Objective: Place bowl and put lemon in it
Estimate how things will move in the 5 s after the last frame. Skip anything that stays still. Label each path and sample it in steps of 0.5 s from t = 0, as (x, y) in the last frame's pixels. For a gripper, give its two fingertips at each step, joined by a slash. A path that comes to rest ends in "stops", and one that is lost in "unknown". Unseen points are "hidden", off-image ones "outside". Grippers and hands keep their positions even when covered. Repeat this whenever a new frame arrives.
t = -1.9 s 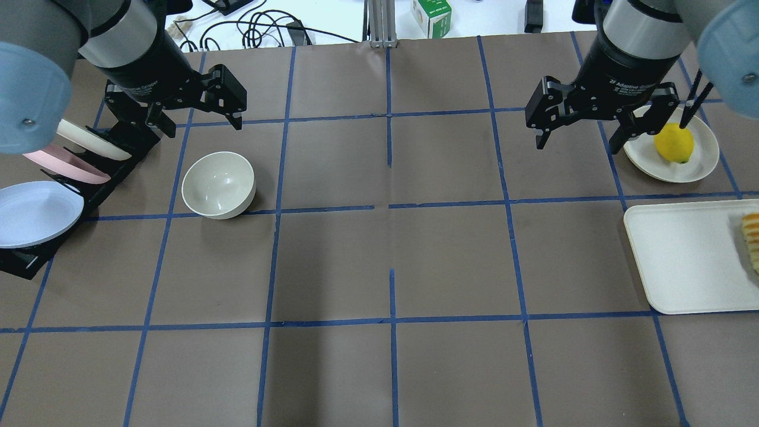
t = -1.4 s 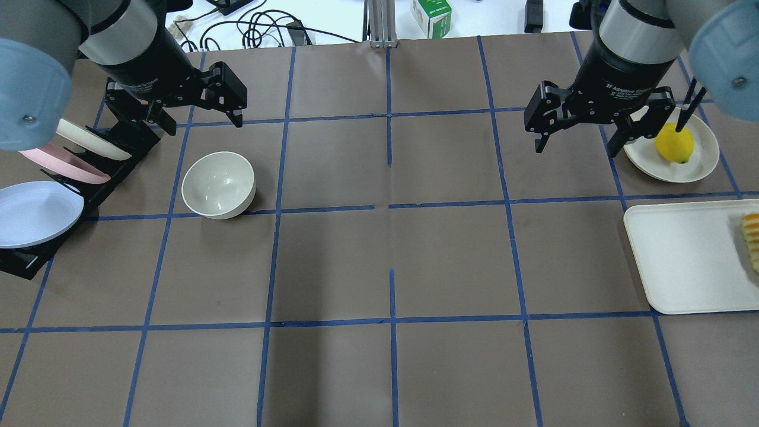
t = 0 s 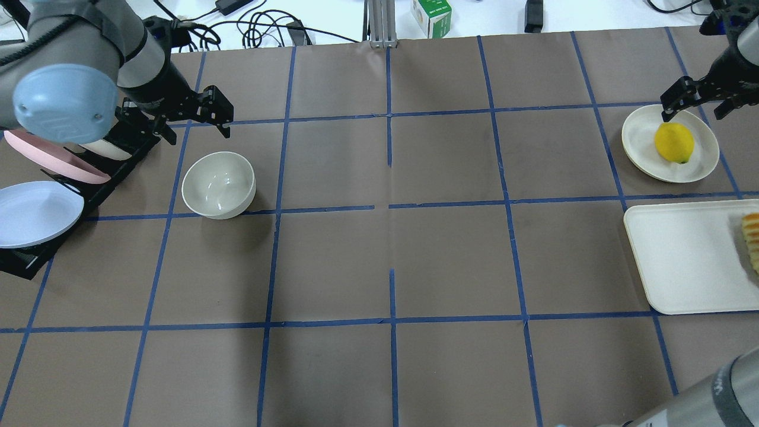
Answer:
white bowl: (218, 185) (218, 185) (218, 185) (228, 182) (245, 173) (304, 165) (388, 160) (420, 167) (409, 174) (394, 178) (402, 178)
yellow lemon: (674, 144) (674, 144) (674, 144) (674, 144) (676, 145) (672, 137) (666, 124) (629, 121) (596, 122) (569, 122) (538, 117)
robot's left gripper: (177, 140)/(227, 133) (173, 161)/(214, 159) (179, 176)/(216, 174) (194, 188)/(210, 186) (221, 175)/(221, 175) (301, 163)/(301, 163) (370, 166)/(370, 166) (392, 175)/(392, 175) (368, 179)/(368, 179) (361, 191)/(361, 191) (341, 183)/(376, 179)
robot's right gripper: (666, 118)/(715, 116) (658, 129)/(703, 127) (654, 135)/(698, 131) (653, 143)/(696, 141) (658, 146)/(691, 145) (675, 139)/(708, 138) (659, 123)/(694, 122) (606, 123)/(641, 122) (574, 123)/(609, 124) (547, 125)/(582, 128) (518, 115)/(553, 119)

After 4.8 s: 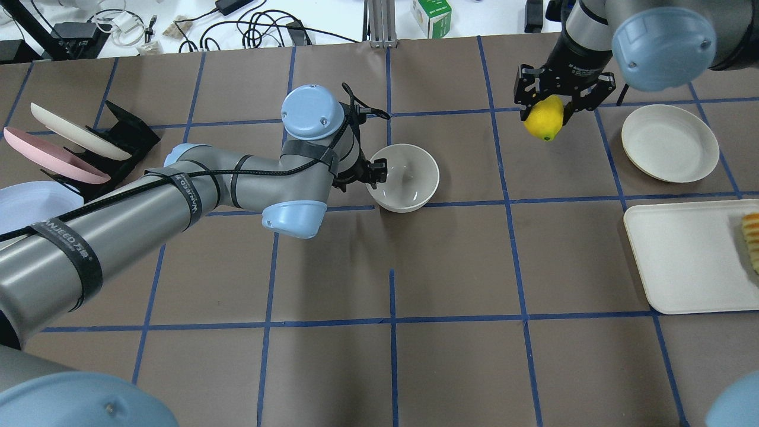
yellow lemon: (544, 117) (529, 115) (469, 131) (419, 150) (405, 168) (404, 173) (404, 177) (403, 179) stops
robot's left gripper: (350, 187)/(371, 185) (324, 174)/(367, 169) (264, 148)/(315, 141) (224, 138)/(281, 130) (204, 136)/(262, 129) (198, 136)/(257, 129) stops
robot's right gripper: (526, 119)/(561, 123) (496, 119)/(532, 123) (444, 133)/(478, 138) (404, 149)/(436, 153) (389, 167)/(419, 171) (389, 174)/(419, 178) (383, 166)/(426, 171) (412, 133)/(459, 142) (477, 117)/(531, 127) (522, 116)/(583, 122) (539, 124)/(603, 130)

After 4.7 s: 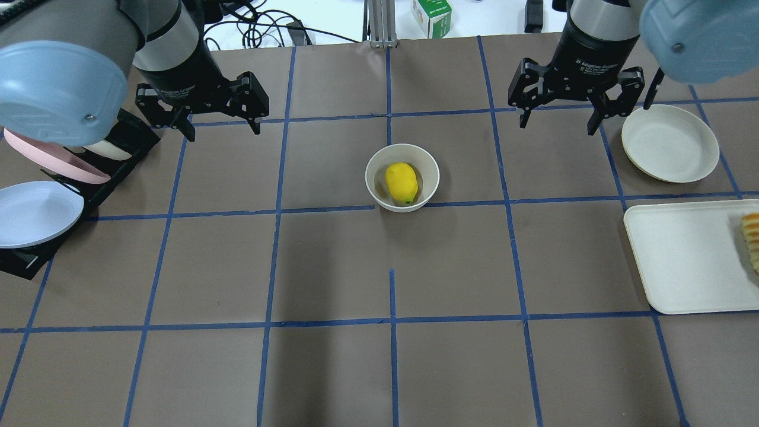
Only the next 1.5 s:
robot's right gripper: (524, 123)/(586, 130) (544, 123)/(609, 129) (549, 123)/(614, 129) (550, 122)/(616, 128)

